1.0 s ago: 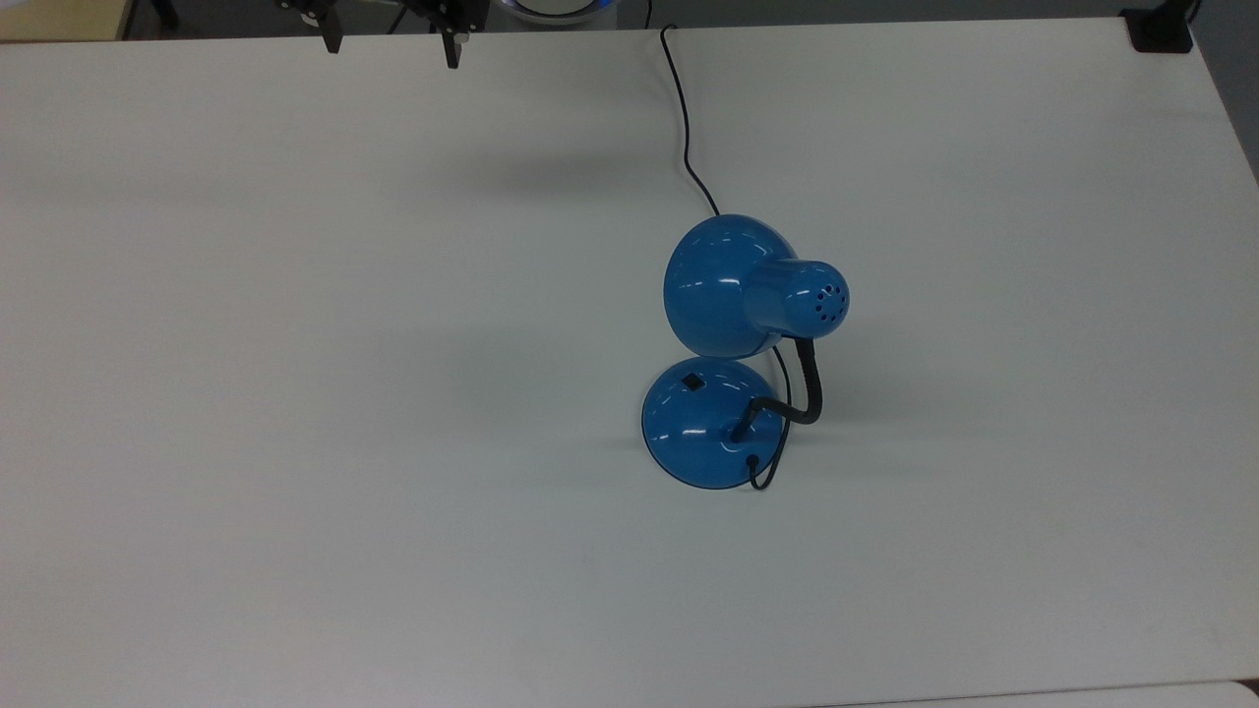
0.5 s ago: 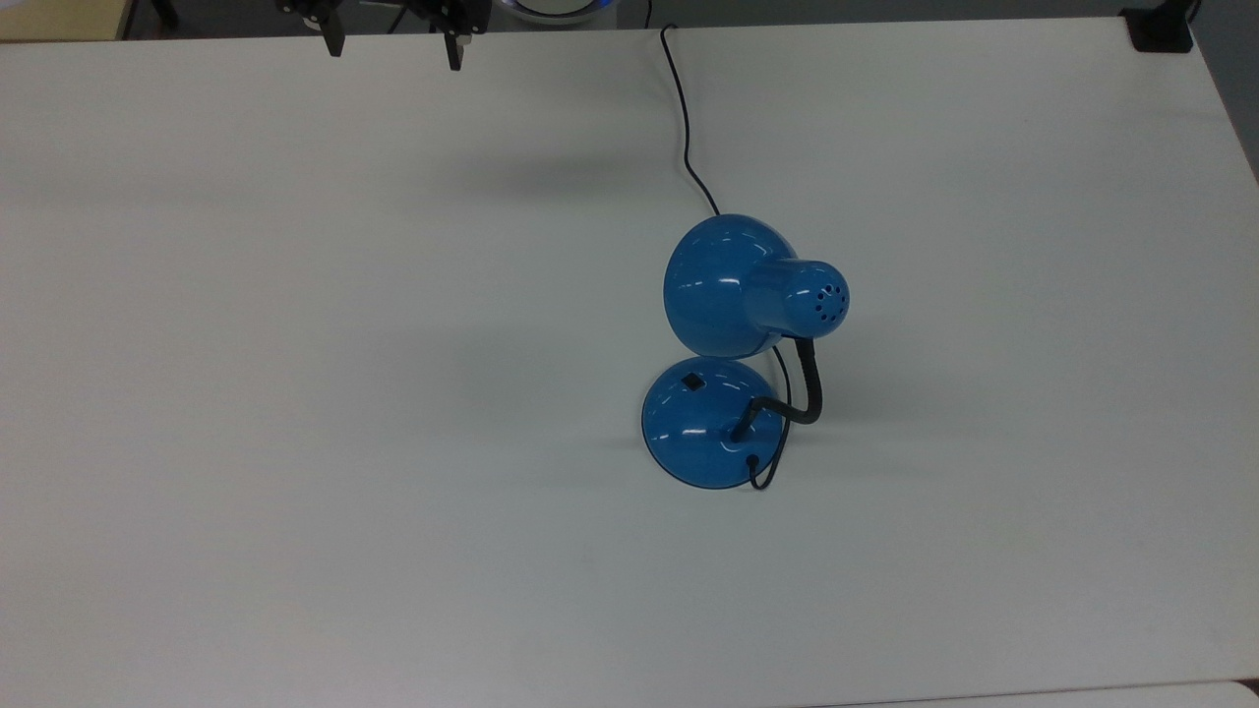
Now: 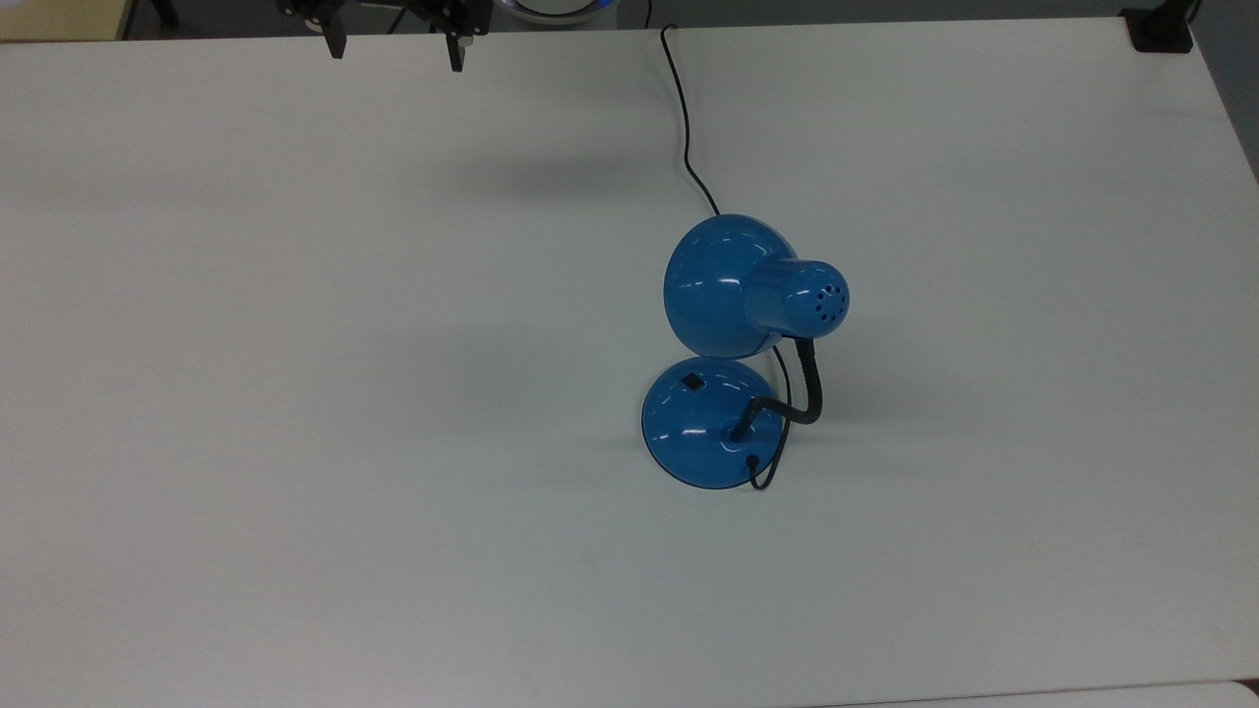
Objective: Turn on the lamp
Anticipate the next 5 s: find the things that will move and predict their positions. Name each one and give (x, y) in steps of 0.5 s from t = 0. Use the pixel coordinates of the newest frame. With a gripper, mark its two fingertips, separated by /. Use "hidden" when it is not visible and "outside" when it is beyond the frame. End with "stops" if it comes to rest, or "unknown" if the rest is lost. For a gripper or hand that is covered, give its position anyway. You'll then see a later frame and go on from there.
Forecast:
gripper: (351, 51)/(456, 64) (389, 70)/(461, 66) (463, 120)/(464, 120) (570, 226)/(571, 225) (640, 313)/(641, 313) (683, 359)/(684, 359) (699, 370)/(700, 370) (704, 377)/(704, 377) (690, 397)/(691, 397) stops

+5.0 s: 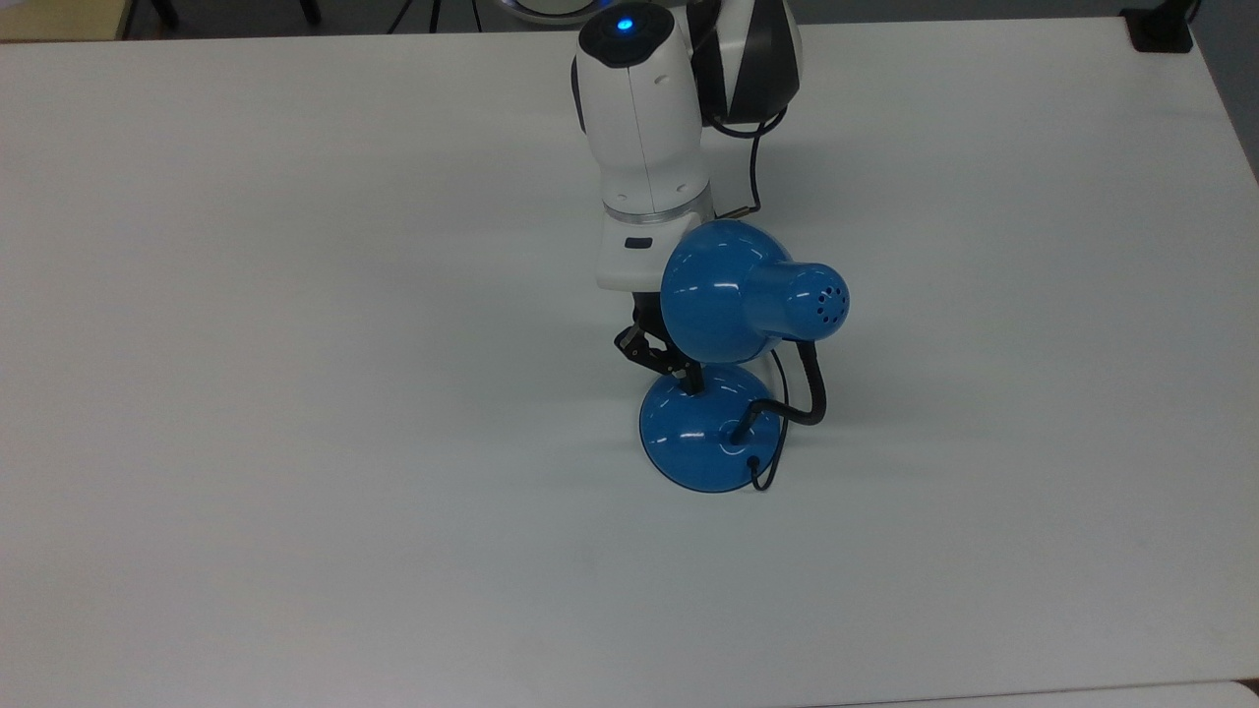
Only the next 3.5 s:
blue desk lamp: (738, 356) (738, 356) (741, 359) (756, 374) (770, 382) stops
gripper: (693, 389)/(694, 389) (692, 389)/(692, 389) (693, 392)/(694, 391) (704, 406)/(705, 406) (714, 414)/(715, 413) (722, 424)/(723, 423) (667, 367)/(673, 365) (504, 135)/(557, 125)

